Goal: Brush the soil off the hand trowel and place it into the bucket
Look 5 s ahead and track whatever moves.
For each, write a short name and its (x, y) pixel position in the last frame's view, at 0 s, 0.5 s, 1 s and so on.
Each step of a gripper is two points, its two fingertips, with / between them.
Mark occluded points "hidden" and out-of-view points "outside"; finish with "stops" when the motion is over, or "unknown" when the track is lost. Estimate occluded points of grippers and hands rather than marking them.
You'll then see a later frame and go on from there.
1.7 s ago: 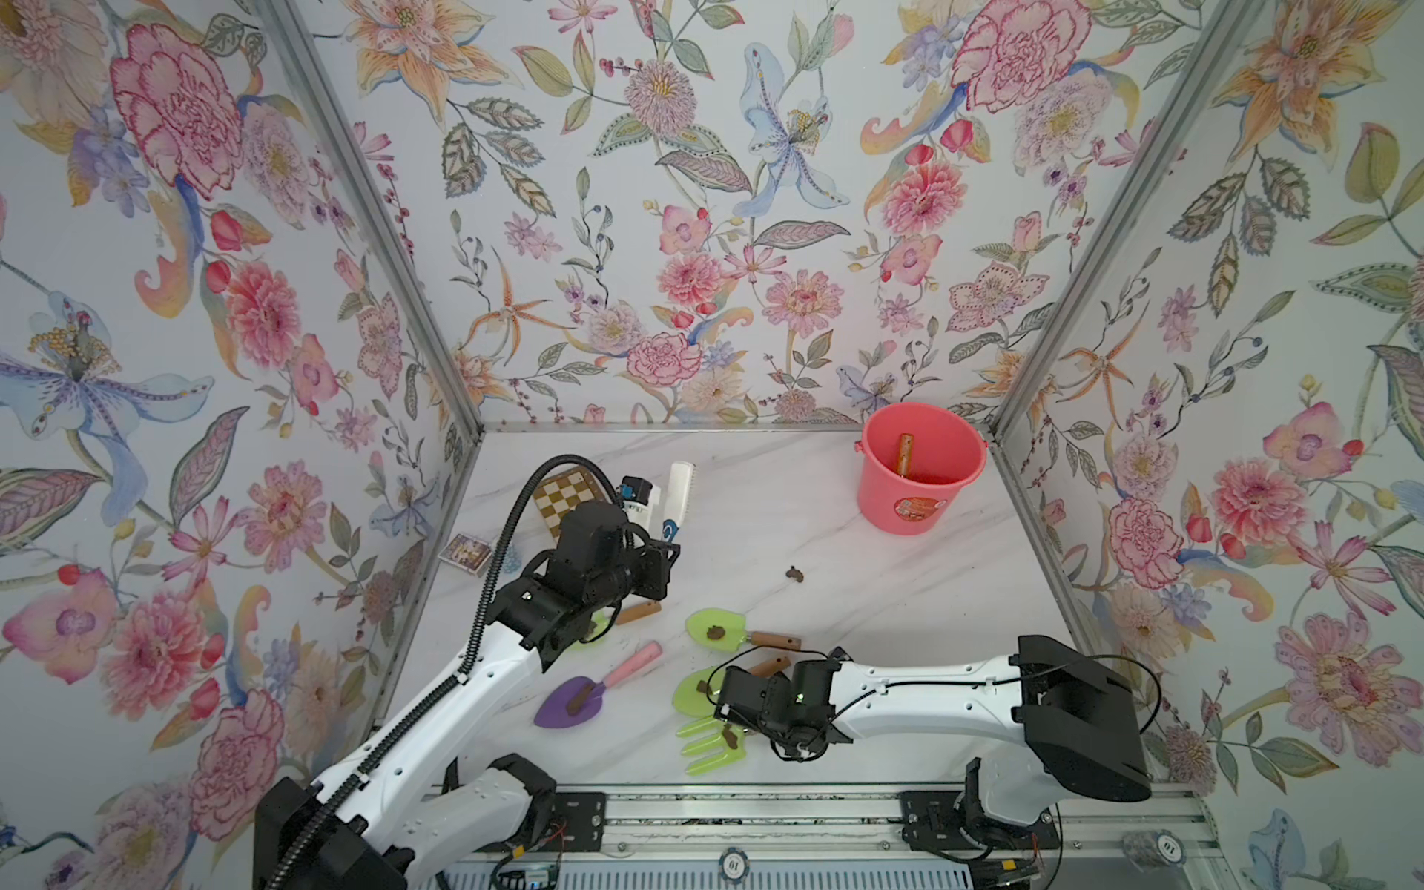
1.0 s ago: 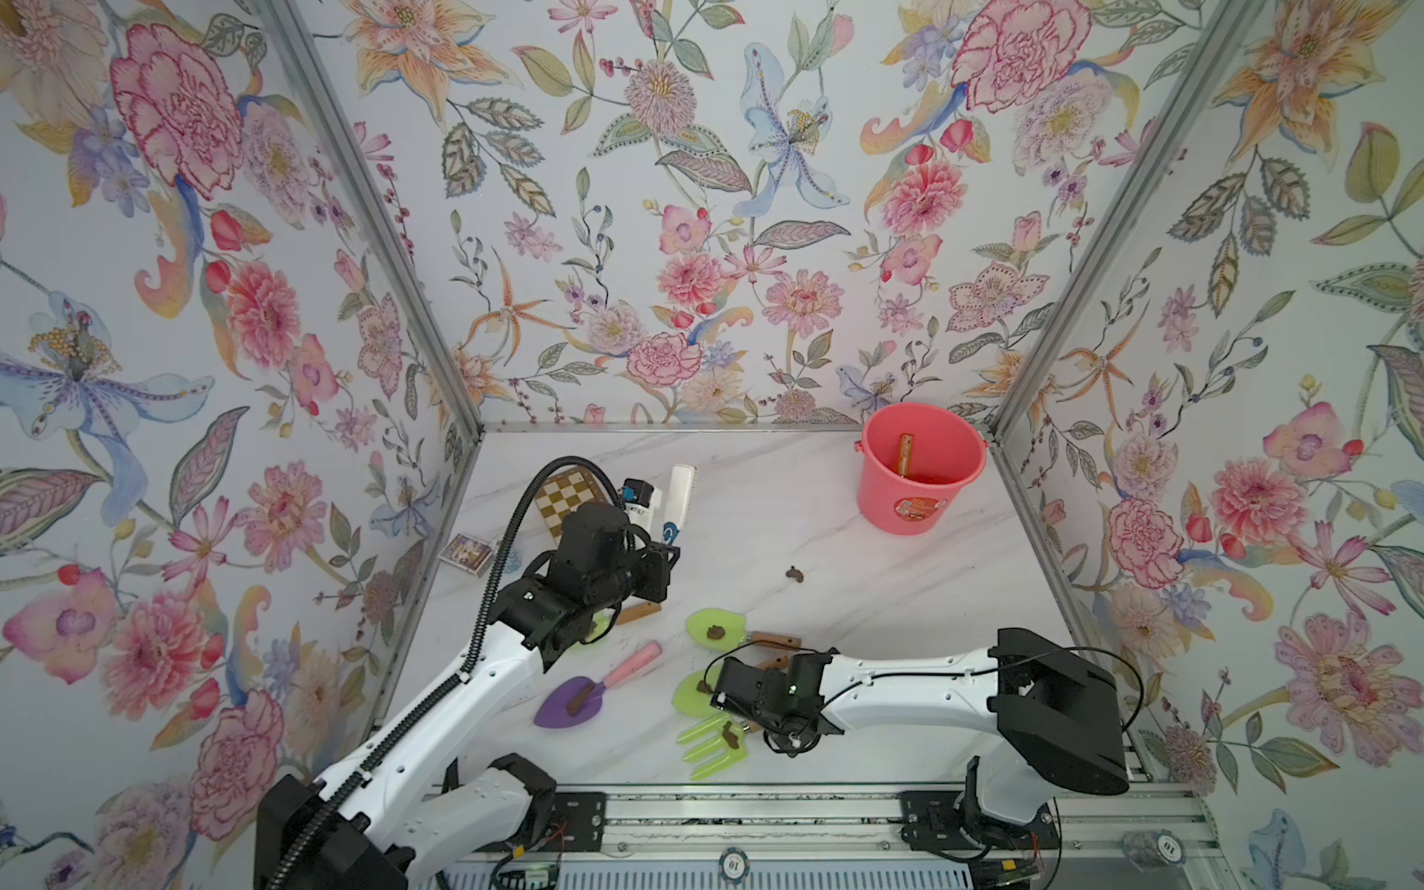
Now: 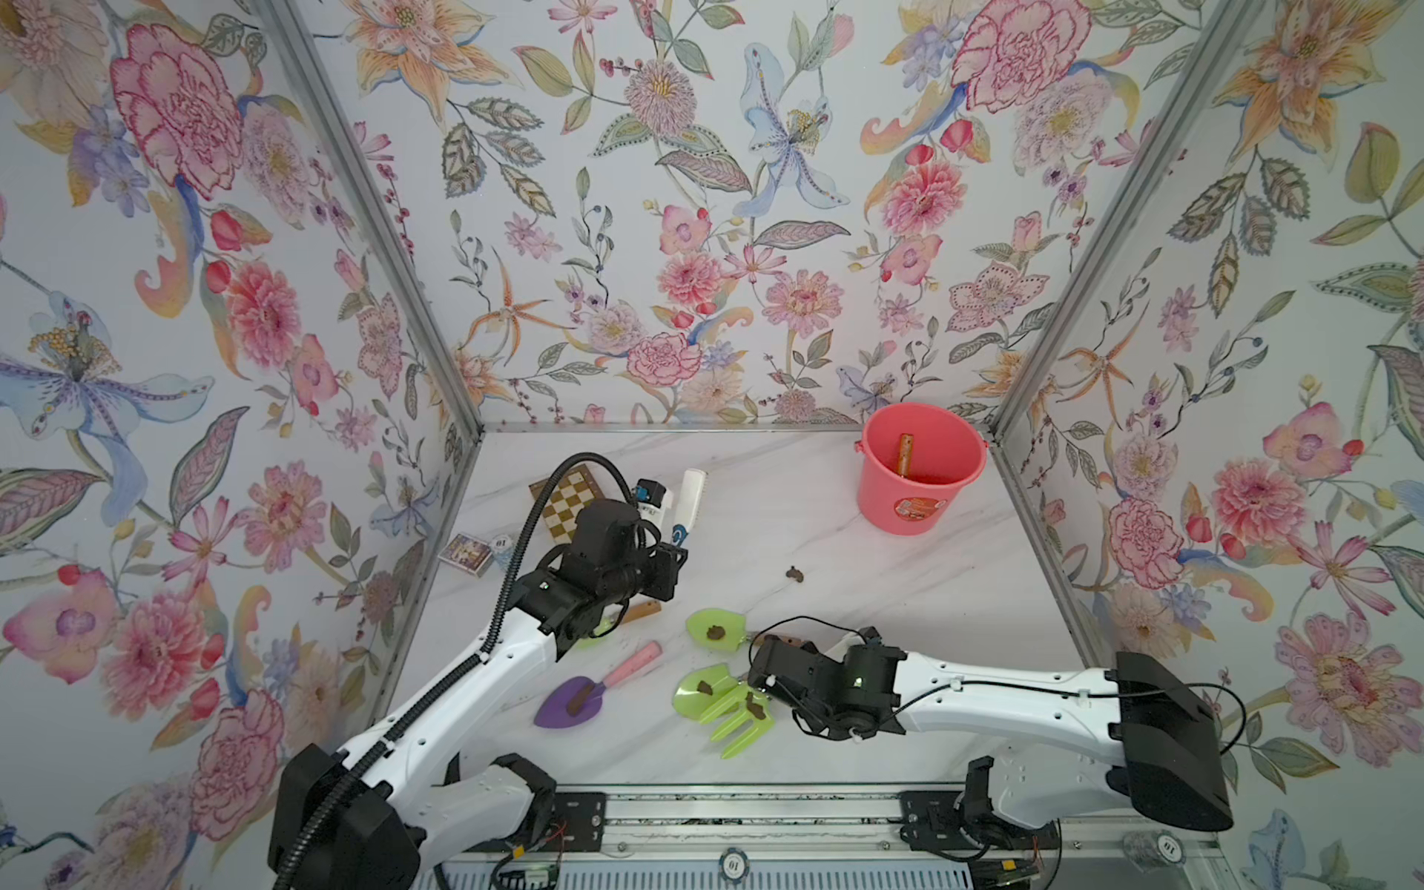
white brush with blue handle: (683, 521) (723, 527) (756, 538) (790, 520) (808, 517) (806, 500) (806, 484) (802, 490) (801, 491) (802, 523) (754, 519)
green hand rake: (754, 708) (829, 592) (848, 503) (839, 491) (826, 480) (813, 469) (805, 462) (809, 458) (812, 455) (817, 452) (824, 464)
robot's left gripper: (676, 552)/(687, 555) (710, 544)/(720, 550) (720, 562)/(729, 572) (753, 519)/(759, 530) (769, 519)/(775, 529) (770, 549)/(776, 559) (762, 493)/(769, 503) (753, 538)/(760, 548) (763, 488)/(771, 498) (759, 548)/(765, 558) (738, 549)/(748, 556)
robot's right gripper: (790, 668)/(797, 679) (894, 568)/(897, 580) (868, 457)/(877, 464) (831, 428)/(841, 429) (809, 438)/(819, 439) (808, 422)/(818, 422) (786, 429)/(797, 428) (809, 412)/(819, 413) (801, 408)/(812, 408) (813, 402)/(824, 402) (824, 415)/(833, 414)

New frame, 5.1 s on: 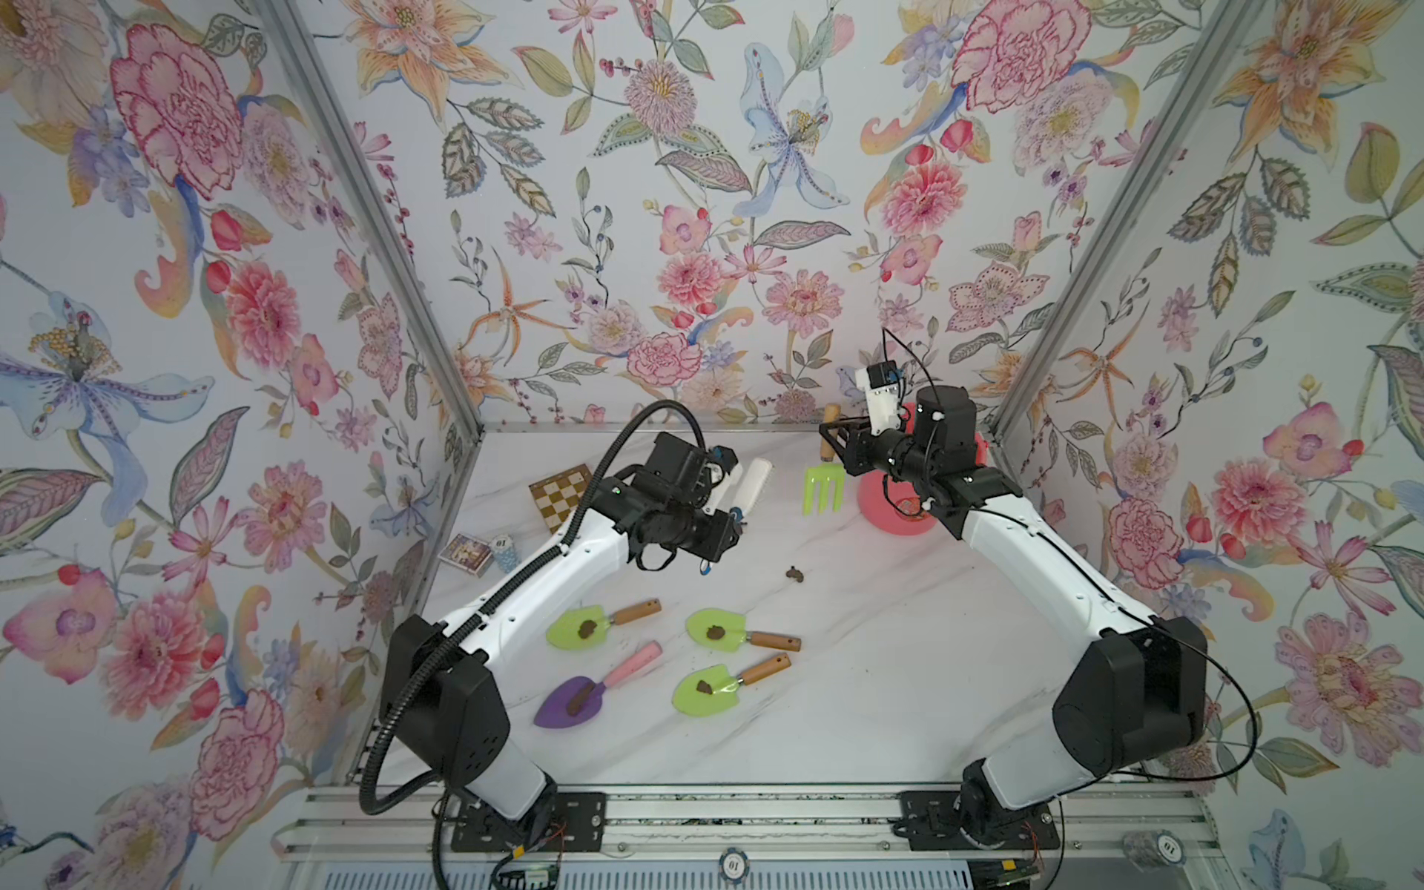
white brush with blue handle: (736, 507) (747, 500) (757, 492) (763, 501) (754, 491) (759, 475) (765, 493) (779, 512) (772, 501) (760, 487) (757, 484)
green hand rake: (825, 469) (815, 458) (805, 447) (800, 441) (806, 442) (799, 452) (793, 447) (846, 397) (908, 409) (928, 448) (922, 462)
robot's left gripper: (729, 538)/(739, 542) (765, 534)/(770, 533) (758, 510)/(762, 507) (776, 566)/(781, 564) (748, 536)/(753, 533) (762, 516)/(764, 512) (781, 535)/(784, 530) (789, 566)/(795, 563) (773, 521)/(781, 518) (761, 514)/(769, 511) (758, 511)/(767, 508)
robot's right gripper: (823, 426)/(831, 424) (825, 419)/(830, 411) (818, 422)/(822, 412) (804, 414)/(805, 403) (810, 420)/(810, 408) (802, 435)/(800, 423) (792, 424)/(789, 413) (834, 367)/(836, 358) (938, 342)/(949, 342) (932, 411)/(942, 412) (919, 415)/(938, 418)

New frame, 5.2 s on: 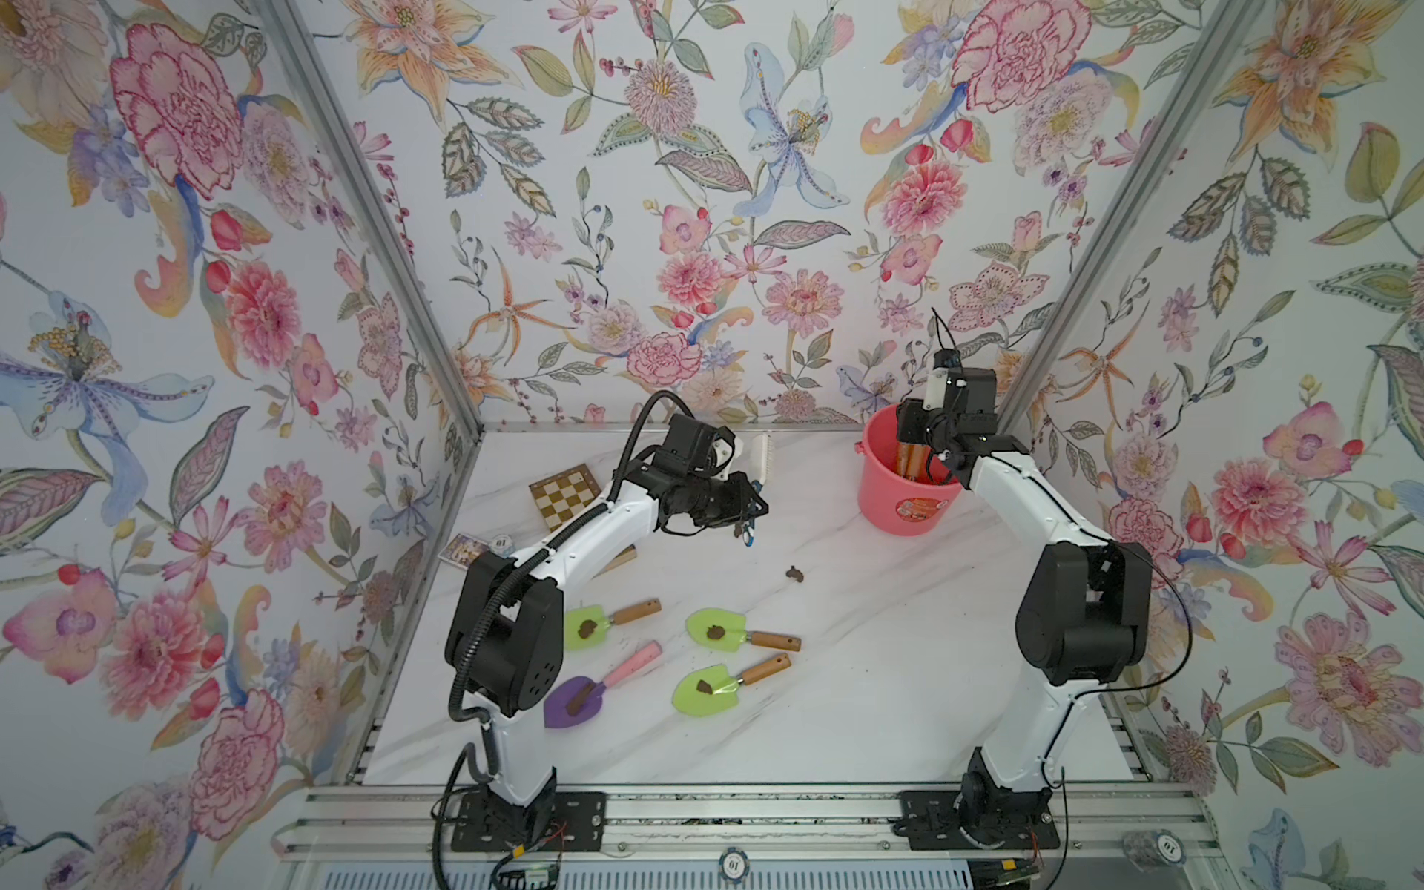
white brush with blue handle: (756, 483) (736, 443) (724, 409) (704, 444) (684, 519) (676, 550) (675, 552) (672, 556) (670, 558) (670, 558) (686, 536)
wide green trowel: (723, 685) (723, 685) (723, 685) (723, 685) (723, 685) (723, 685) (718, 684) (709, 681) (708, 681) (714, 694) (790, 578)
robot's left gripper: (757, 510)/(766, 508) (738, 475)/(747, 472) (731, 444)/(740, 440) (701, 479)/(711, 477) (677, 575)/(688, 577) (669, 587)/(679, 590) (665, 589)/(676, 593) (663, 591)/(673, 595) (659, 595)/(670, 599) (658, 594)/(669, 599) (672, 570)/(682, 574)
robot's right gripper: (896, 408)/(917, 410) (797, 415)/(843, 433) (795, 453)/(833, 470) (812, 482)/(852, 512) (761, 584)/(793, 616) (768, 645)/(789, 672) (769, 657)/(785, 680) (756, 649)/(770, 674) (748, 658)/(757, 675) (756, 661)/(762, 672) (829, 534)/(837, 543)

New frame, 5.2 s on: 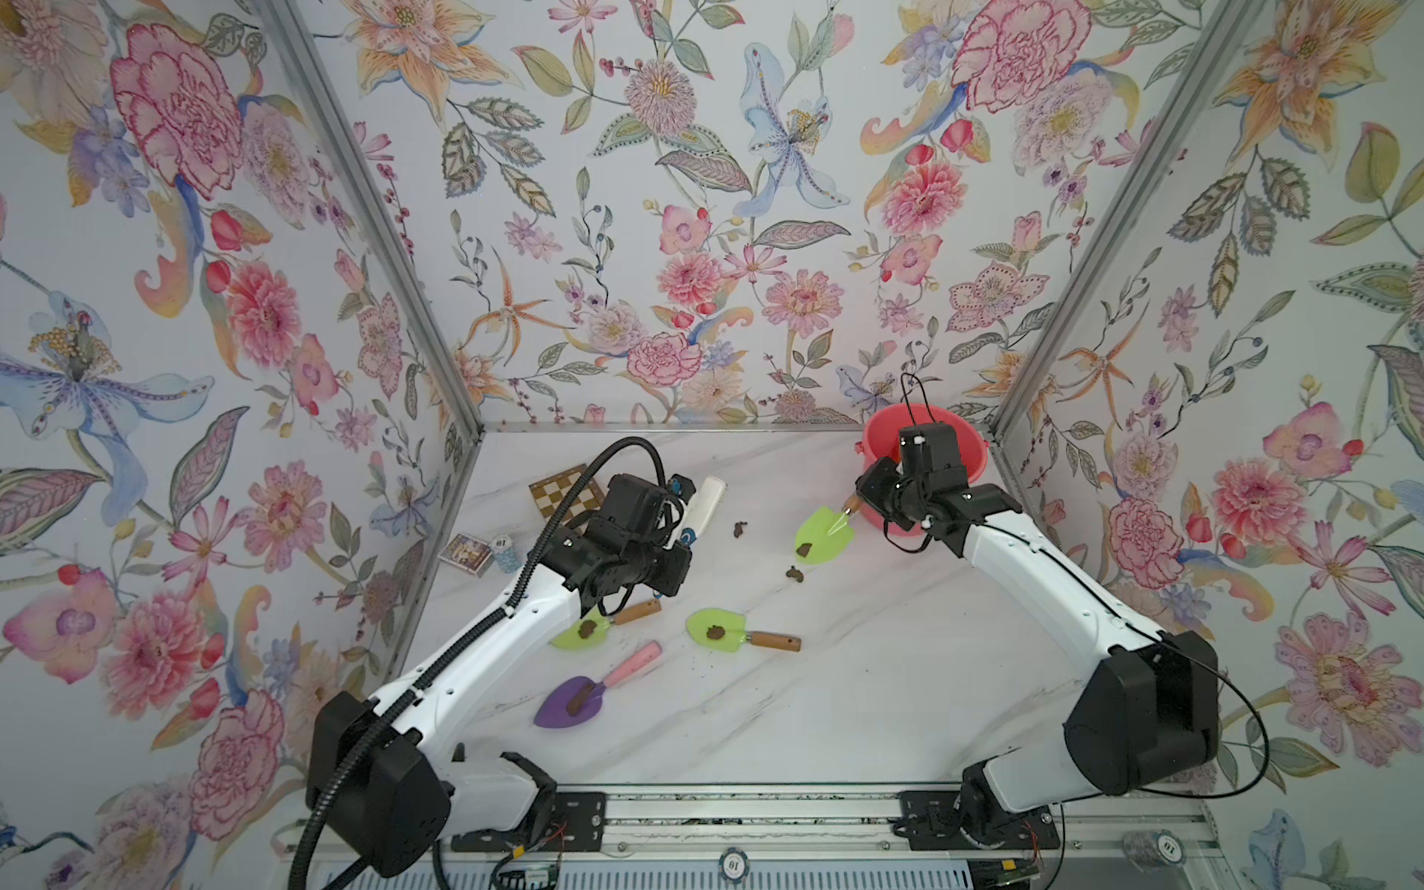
white brush with blue handle: (694, 521) (765, 528) (788, 527) (794, 524) (779, 509) (761, 492) (768, 494) (786, 514) (772, 543) (692, 496) (728, 503)
wide green trowel: (832, 525) (817, 507) (808, 491) (803, 477) (816, 469) (832, 463) (807, 471) (789, 473) (792, 463) (797, 494) (797, 476)
robot's left gripper: (680, 556)/(690, 561) (734, 558)/(743, 566) (747, 531)/(754, 540) (743, 564)/(749, 574) (740, 513)/(747, 522) (717, 523)/(725, 532) (743, 489)/(751, 499) (749, 511)/(755, 521) (736, 562)/(743, 571) (681, 529)/(691, 533) (719, 542)/(724, 543)
robot's right gripper: (857, 482)/(866, 489) (815, 455)/(823, 457) (796, 447)/(805, 448) (801, 419)/(810, 420) (776, 435)/(785, 434) (823, 409)/(833, 410) (782, 425)/(791, 425) (766, 431)/(775, 431) (780, 407)/(790, 406) (778, 443)/(785, 438) (790, 440)/(794, 429)

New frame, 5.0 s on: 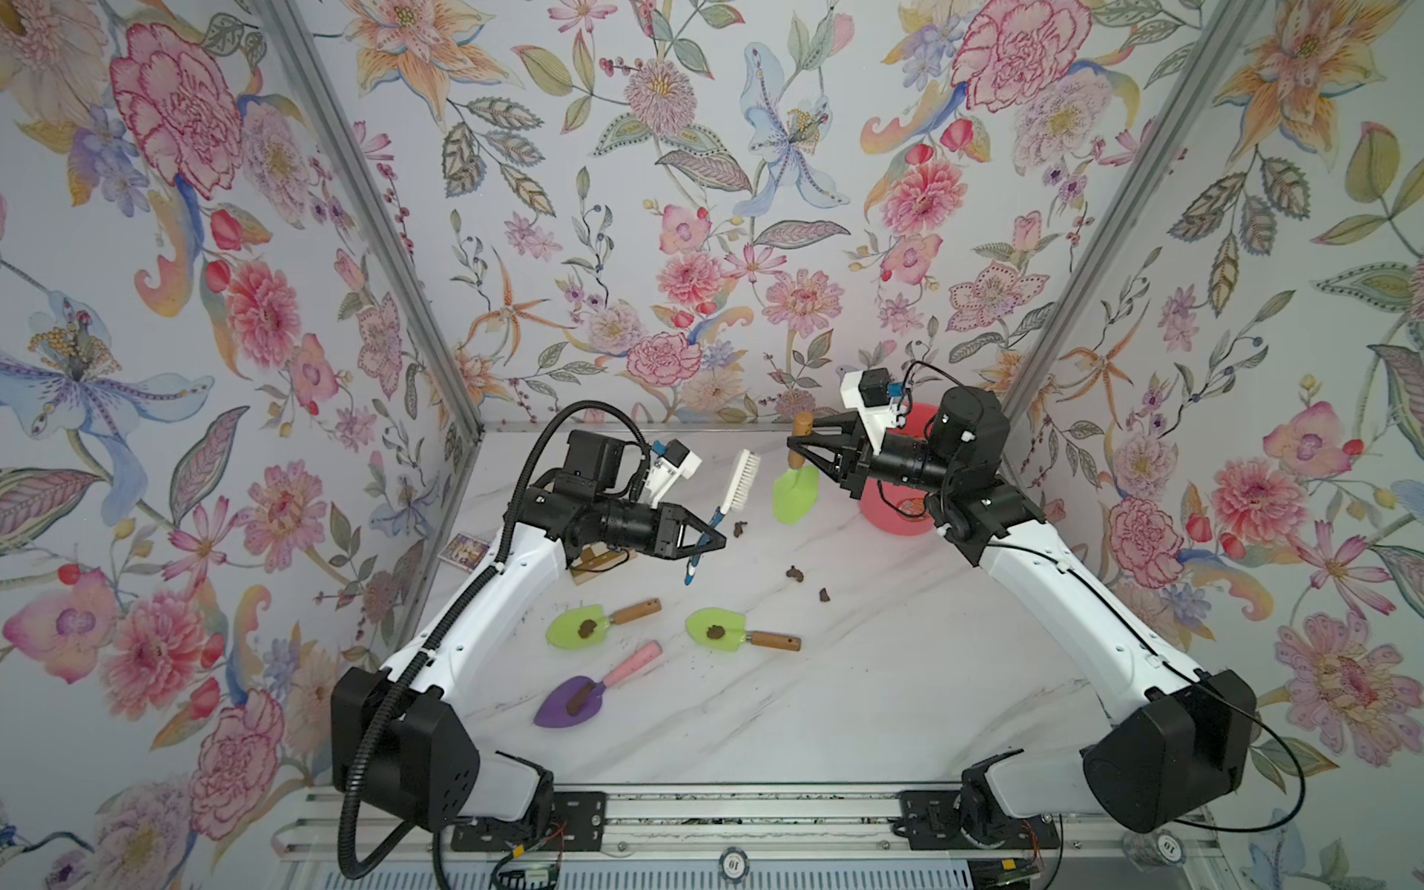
white brush with blue handle: (728, 503) (739, 516) (760, 539) (737, 499) (744, 484) (751, 501) (756, 513) (756, 488) (763, 474) (758, 459) (747, 435)
wide green trowel: (797, 476) (790, 469) (788, 451) (798, 449) (781, 455) (815, 420) (868, 393) (944, 426) (931, 460) hidden hidden
robot's left gripper: (719, 542)/(724, 543) (733, 556)/(738, 556) (759, 583)/(764, 582) (738, 548)/(742, 546) (742, 523)/(745, 523) (758, 576)/(763, 575) (749, 546)/(757, 545) (756, 520)/(764, 518) (763, 504)/(772, 503) (762, 504)/(770, 503) (743, 461)/(752, 459)
robot's right gripper: (790, 440)/(794, 429) (787, 437)/(787, 425) (788, 420)/(788, 406) (800, 416)/(799, 402) (783, 426)/(780, 413) (782, 412)/(779, 399) (873, 339)/(884, 333) (950, 382)/(962, 381) (927, 418)/(942, 418) (896, 411)/(926, 410) (811, 411)/(860, 418)

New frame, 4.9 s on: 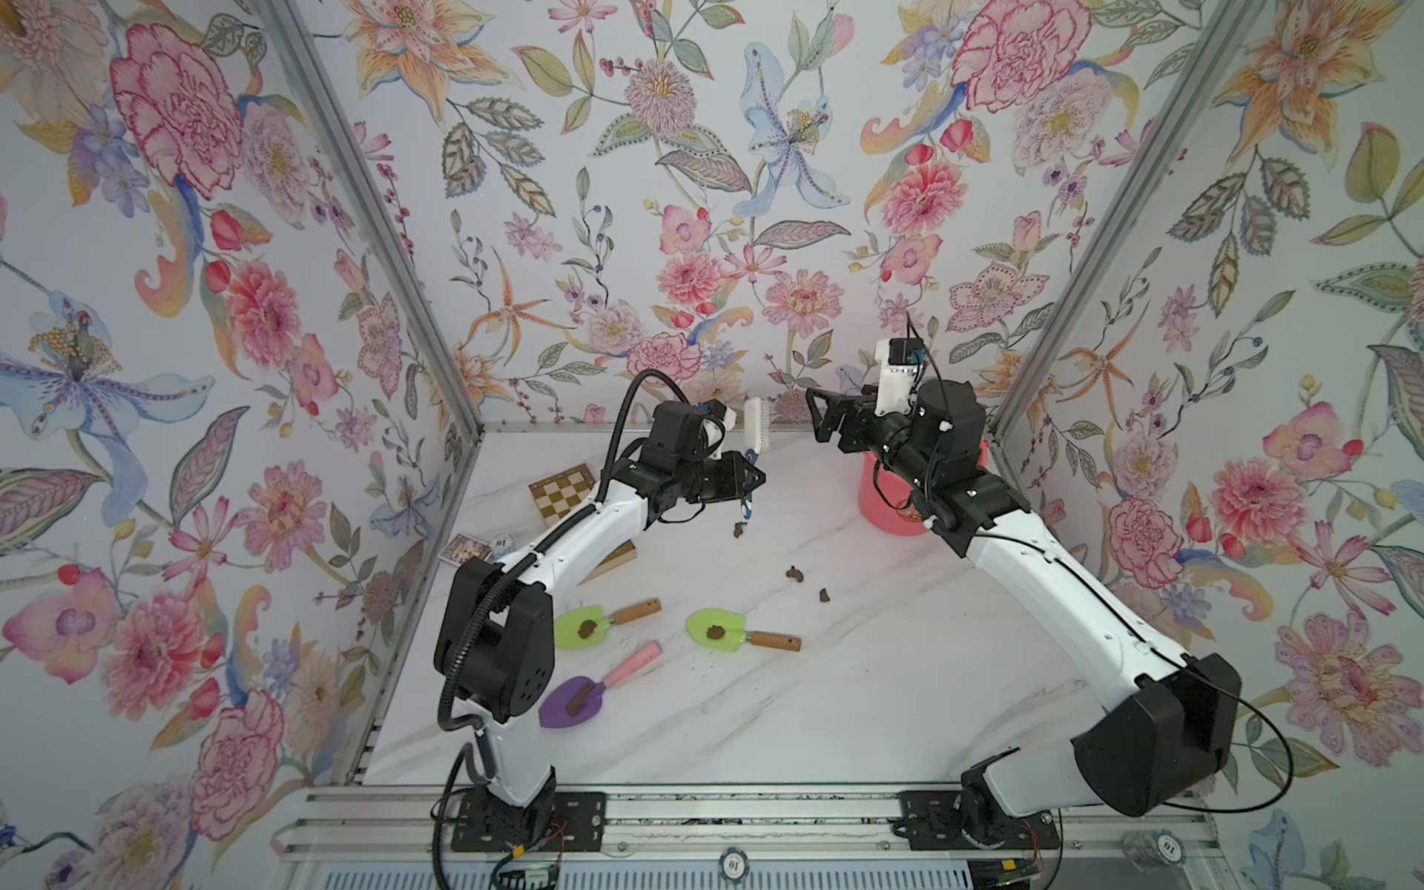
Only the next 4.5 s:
white brush with blue handle: (752, 443) (733, 414) (733, 419) (720, 447) (698, 484) (694, 489) (692, 488) (692, 489) (691, 492) (694, 501)
robot's left gripper: (754, 478)/(763, 476) (739, 445)/(747, 442) (751, 450)/(760, 447) (721, 485)/(731, 485) (692, 527)/(703, 529) (687, 535)/(698, 538) stops
robot's right gripper: (810, 392)/(863, 390) (806, 447)/(844, 462) (865, 476)/(906, 510) (831, 532)/(859, 570) (783, 600)/(800, 639) (776, 609)/(791, 646) (765, 613)/(780, 651) (779, 615)/(789, 645) (773, 620)/(778, 636) (789, 617)/(792, 628)

